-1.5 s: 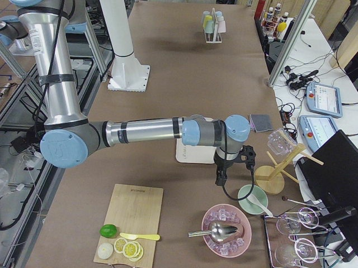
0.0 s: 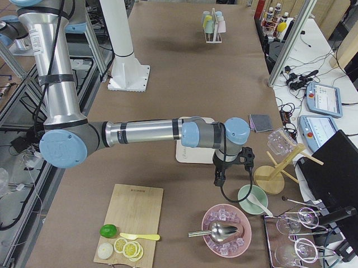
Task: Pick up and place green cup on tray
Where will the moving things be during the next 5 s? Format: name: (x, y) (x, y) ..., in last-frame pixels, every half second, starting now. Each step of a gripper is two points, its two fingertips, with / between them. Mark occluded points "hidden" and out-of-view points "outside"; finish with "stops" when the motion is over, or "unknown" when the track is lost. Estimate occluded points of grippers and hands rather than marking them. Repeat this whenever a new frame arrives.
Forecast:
robot's left gripper: outside outside outside outside outside outside/(199, 1) outside/(198, 4) (202, 0)/(195, 8) (205, 4)/(196, 11) (207, 8)/(197, 13) (213, 10)/(203, 13)
robot's right gripper: (216, 164)/(216, 183) (216, 163)/(216, 182) (217, 162)/(217, 181) (217, 162)/(217, 181) (216, 162)/(216, 181) (215, 162)/(216, 181) (216, 160)/(216, 179) (216, 159)/(217, 178) (217, 154)/(219, 172) (223, 140)/(224, 157) (217, 132)/(215, 145)

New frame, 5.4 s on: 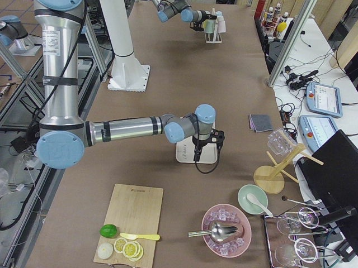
cream rectangular tray: (196, 140) (196, 140) (196, 140) (196, 140) (196, 140) (197, 134) (198, 126) (201, 109) (208, 85) (202, 76) (199, 73)
robot's left gripper: (214, 20)/(205, 18) (213, 26)/(204, 23) (211, 28)/(203, 25) (211, 31)/(203, 28) (211, 33)/(204, 30) (211, 34)/(204, 31) (211, 35)/(204, 32) (211, 35)/(204, 32) (211, 35)/(204, 32) stops
robot's right gripper: (200, 144)/(198, 159) (191, 157)/(189, 172) (194, 153)/(193, 168) (193, 155)/(192, 168) (192, 159)/(191, 169) (190, 164)/(190, 166) (192, 155)/(192, 156) (202, 125)/(202, 126) (204, 102)/(204, 102) (199, 89)/(199, 90) (195, 86)/(195, 87)

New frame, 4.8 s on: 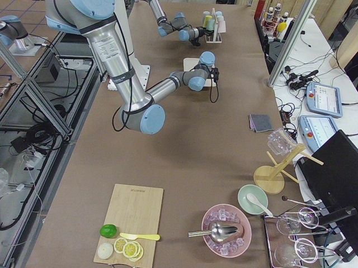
pale green cup: (210, 25) (211, 22) (211, 19) (210, 14) (211, 12) (214, 14) (215, 20) (215, 28) (210, 39) (202, 51) (200, 57)
robot's left gripper: (211, 34)/(206, 32) (212, 32)/(207, 30) (211, 27)/(206, 25) (211, 23)/(206, 20) (213, 21)/(208, 20) (216, 23)/(210, 23) (215, 29)/(210, 30) (215, 36)/(211, 39) (211, 45)/(207, 50) (204, 52)/(198, 58) (199, 58)/(192, 63)
robot's right gripper: (196, 87)/(196, 87) (193, 87)/(193, 88) (200, 92)/(199, 101) (209, 121)/(209, 135) (195, 167)/(197, 185) (189, 179)/(192, 197) (199, 170)/(202, 188) (197, 173)/(198, 192) (194, 175)/(194, 194) stops

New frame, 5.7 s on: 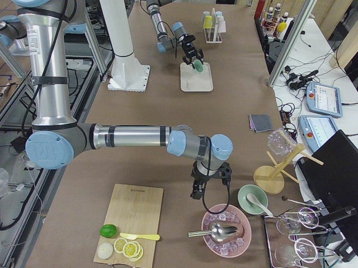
robot's left gripper: (201, 67)/(193, 71) (204, 68)/(197, 71) (202, 70)/(195, 72) (201, 73)/(193, 74) (201, 73)/(193, 75) (203, 71)/(192, 73) (202, 68)/(191, 70) (206, 62)/(195, 65) (218, 45)/(208, 52) (227, 30)/(218, 41) (229, 23)/(221, 32)
robot's right gripper: (193, 177)/(193, 196) (193, 177)/(193, 196) (195, 175)/(195, 194) (195, 175)/(195, 194) (195, 174)/(196, 193) (195, 174)/(196, 192) (195, 174)/(196, 192) (195, 174)/(196, 192) (195, 174)/(196, 192) (196, 173)/(196, 192) (198, 171)/(199, 190)

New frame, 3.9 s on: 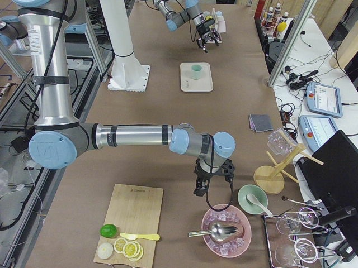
robot's left gripper: (217, 47)/(207, 54) (226, 32)/(218, 42) (229, 24)/(221, 33) (221, 10)/(215, 15) outside/(207, 1) outside outside stops
robot's right gripper: (195, 174)/(196, 192) (196, 173)/(196, 192) (198, 171)/(199, 190) (202, 170)/(204, 189) (204, 175)/(207, 193) (209, 173)/(210, 192) stops

